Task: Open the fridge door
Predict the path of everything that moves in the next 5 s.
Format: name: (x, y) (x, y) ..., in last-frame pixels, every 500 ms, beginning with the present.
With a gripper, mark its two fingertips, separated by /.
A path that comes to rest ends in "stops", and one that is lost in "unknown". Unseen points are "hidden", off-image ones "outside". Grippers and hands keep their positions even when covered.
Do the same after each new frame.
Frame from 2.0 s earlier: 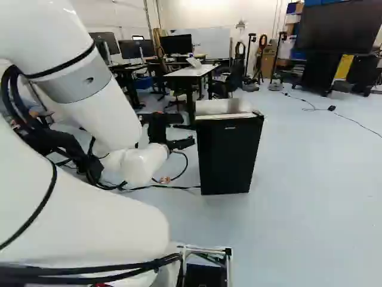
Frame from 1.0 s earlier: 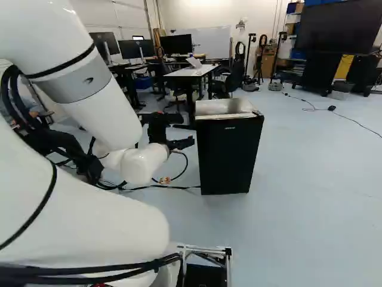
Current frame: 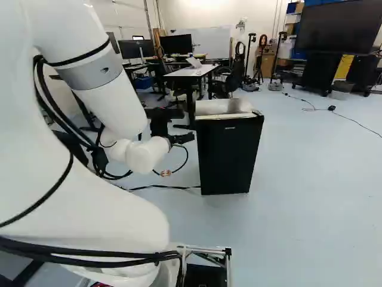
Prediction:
robot's right gripper: (165, 133)/(190, 134) (163, 131)/(188, 132) (161, 129)/(185, 129) (166, 129)/(188, 131) (171, 130)/(193, 133) (177, 132)/(197, 136) (182, 133)/(202, 138) (188, 134)/(206, 140) (192, 130)/(209, 138) (192, 129)/(209, 136) (192, 127)/(209, 134)

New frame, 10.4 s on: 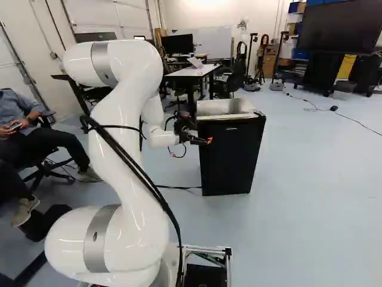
black mini fridge door: (230, 155) (235, 161) (239, 166) (244, 169) (245, 170) (246, 170) (247, 171) (250, 172) (253, 173) stops
robot's right gripper: (200, 129)/(213, 140) (211, 142)/(220, 157) (219, 158)/(222, 178) (223, 171)/(222, 193) (229, 166)/(229, 189) (235, 160)/(235, 184) (236, 158)/(237, 181) (246, 158)/(244, 182) (259, 165)/(254, 192) (255, 168)/(251, 195) (242, 171)/(241, 198)

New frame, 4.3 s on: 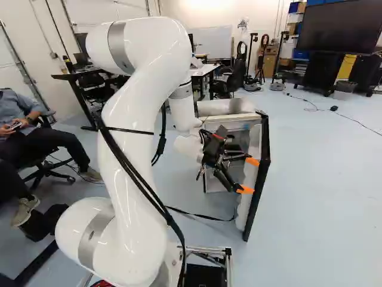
black mini fridge door: (255, 173) (254, 173) (253, 173) (252, 173) (252, 173) (252, 173) (253, 173) (257, 174) (261, 174) (265, 175) (269, 175)
robot's right gripper: (259, 166)/(254, 193) (247, 170)/(246, 198) (233, 167)/(235, 192) (225, 157)/(229, 179) (225, 149)/(228, 170) (232, 143)/(233, 164) (243, 142)/(242, 164) (254, 148)/(248, 171) (263, 157)/(251, 179) (273, 162)/(256, 182) (273, 159)/(256, 179)

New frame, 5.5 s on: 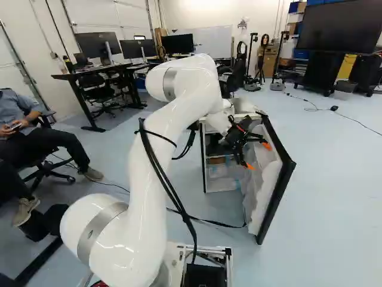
black mini fridge door: (267, 175) (268, 175) (274, 174) (282, 174) (285, 173) (282, 174) (278, 174) (275, 175) stops
robot's right gripper: (270, 152)/(254, 171) (271, 149)/(255, 168) (278, 150)/(262, 169) (291, 154)/(272, 173) (301, 159)/(280, 177) (294, 162)/(274, 181) (286, 157)/(271, 179) (276, 150)/(268, 173) (265, 144)/(263, 167) (252, 140)/(257, 162) (244, 138)/(252, 158)

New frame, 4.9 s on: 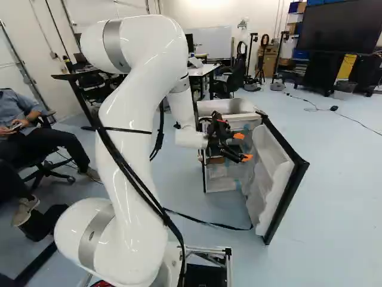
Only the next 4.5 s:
robot's right gripper: (244, 138)/(253, 158) (243, 137)/(252, 157) (239, 134)/(250, 152) (230, 129)/(244, 146) (216, 124)/(234, 138) (197, 124)/(219, 133) (182, 128)/(206, 133) (171, 133)/(197, 135) (165, 136)/(192, 137) unknown

